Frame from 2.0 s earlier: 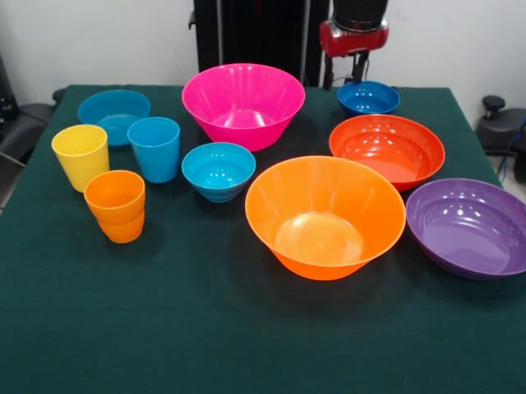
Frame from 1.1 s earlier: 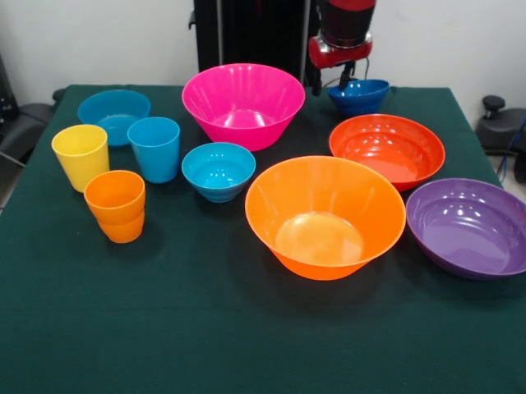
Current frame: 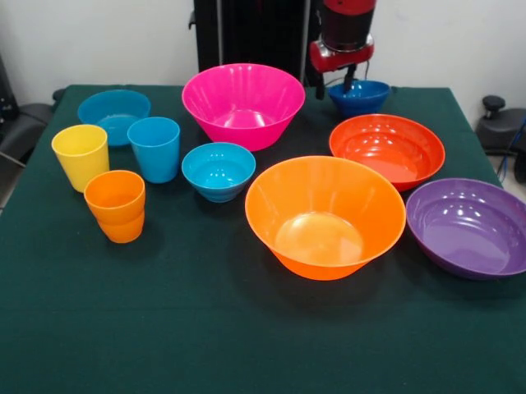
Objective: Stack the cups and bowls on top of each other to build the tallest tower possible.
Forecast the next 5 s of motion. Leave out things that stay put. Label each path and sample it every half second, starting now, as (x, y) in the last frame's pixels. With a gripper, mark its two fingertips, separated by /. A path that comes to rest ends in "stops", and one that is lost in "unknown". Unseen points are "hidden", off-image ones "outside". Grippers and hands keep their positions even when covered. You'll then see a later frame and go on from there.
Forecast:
small dark blue bowl: (360, 99) (368, 102) (372, 102) (374, 102) (379, 98) (387, 98) (396, 81) (402, 76) (409, 101) (387, 138) (348, 149)
gripper: (346, 92)/(327, 97) (359, 102)/(339, 108) (365, 106)/(346, 113) (369, 106)/(350, 113) (364, 108)/(362, 109) (367, 107)/(366, 108) (374, 92)/(374, 92) (376, 78)/(376, 78) (381, 108)/(381, 108) (361, 146)/(361, 146) (319, 158)/(319, 158)

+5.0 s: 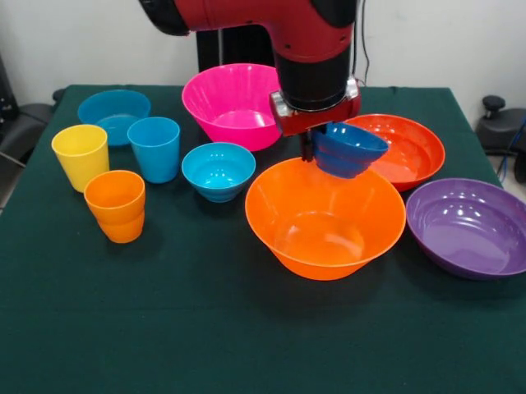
small dark blue bowl: (348, 149) (339, 179) (344, 201) (332, 210) (326, 214) (324, 220) stops
gripper: (319, 158)/(319, 158) (308, 187)/(308, 187) (315, 214)/(315, 214) (305, 221)/(305, 221) (302, 223)/(296, 225) (322, 221)/(294, 231) (323, 218)/(294, 229) (318, 205)/(287, 216) (280, 171)/(246, 182) (229, 144)/(197, 156) (227, 113)/(198, 124)

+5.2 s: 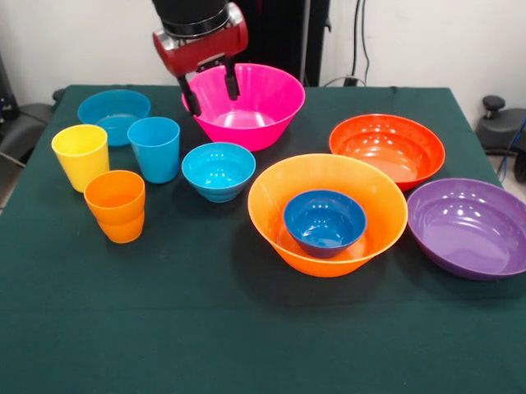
large pink bowl: (243, 106) (243, 106) (243, 106) (243, 106) (243, 106) (243, 106) (243, 106) (243, 106) (243, 106) (279, 96) (277, 94)
small turquoise ribbed bowl: (219, 172) (219, 172) (219, 172) (219, 172) (219, 172) (219, 172) (219, 172) (219, 172) (219, 171) (228, 162) (223, 157)
gripper: (233, 100)/(205, 112) (244, 93)/(218, 105) (232, 99)/(206, 111) (227, 102)/(201, 114) (238, 118)/(216, 130) (250, 126)/(229, 139) (254, 127)/(234, 141) (254, 127)/(234, 141) (257, 128)/(237, 142) (261, 135)/(254, 141) (258, 136)/(257, 136)

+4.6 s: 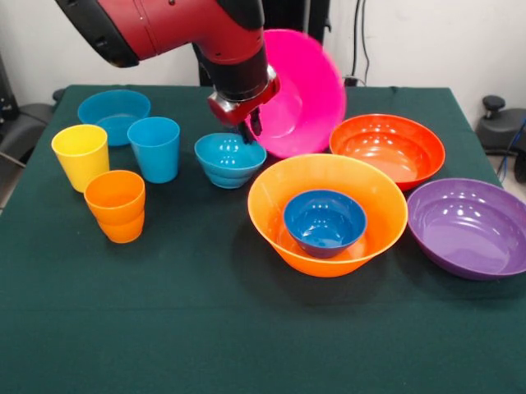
large pink bowl: (288, 94) (275, 94) (270, 103) (302, 83) (340, 50) (368, 46) (380, 66) (373, 93) (356, 108) (355, 129) (369, 152)
small turquoise ribbed bowl: (230, 159) (221, 156) (214, 163) stops
gripper: (259, 136)/(257, 138) (257, 135)/(256, 136) (249, 132)/(249, 132) (273, 115)/(273, 115) (312, 84)/(312, 84) (346, 82)/(346, 82) (362, 108)/(362, 108) (352, 138)/(352, 138) (332, 149)/(332, 149) (326, 170)/(326, 170) (346, 201)/(346, 201)

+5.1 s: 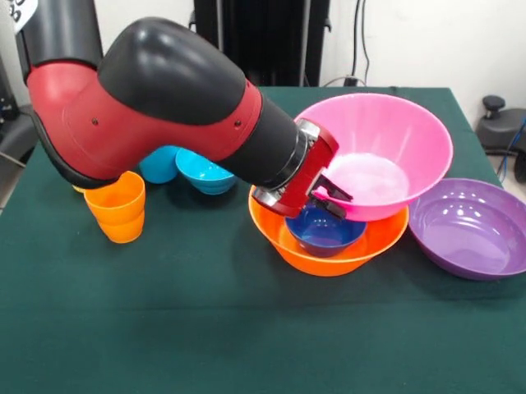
large pink bowl: (372, 156) (369, 171) (358, 179) (351, 182) (345, 182) (345, 183) (346, 185) (343, 184) (334, 180) (321, 169) (335, 159)
large orange bowl: (329, 213) (334, 203) (330, 207) stops
gripper: (350, 207)/(350, 207) (349, 219)/(349, 219) (344, 223)/(344, 223) (334, 226)/(334, 226) (316, 229)/(316, 229) (302, 229)/(302, 229) (295, 229)/(295, 229) (292, 228)/(292, 228) (280, 215)/(280, 215) (274, 206)/(274, 206) (284, 194)/(284, 194)

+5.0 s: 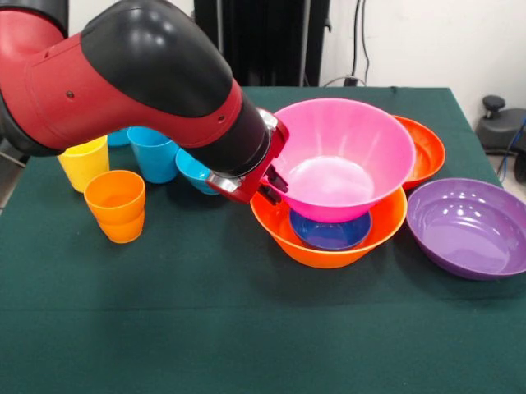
small dark blue bowl: (330, 218) (331, 211) (331, 209) (331, 209) (332, 208) (330, 207) (329, 208) (328, 208) (327, 208) stops
large pink bowl: (335, 159) (344, 153) (346, 152) (347, 152) (342, 152) (331, 154) (331, 159) (328, 162) (329, 160) (331, 158) (332, 158)
gripper: (284, 194)/(284, 194) (291, 186)/(291, 186) (292, 186)/(292, 186) (293, 187)/(293, 187) (296, 191)/(296, 191) (299, 199)/(299, 199) (298, 203)/(298, 203) (295, 203)/(295, 203) (299, 198)/(299, 198) (308, 183)/(298, 201) (320, 175)/(305, 202)

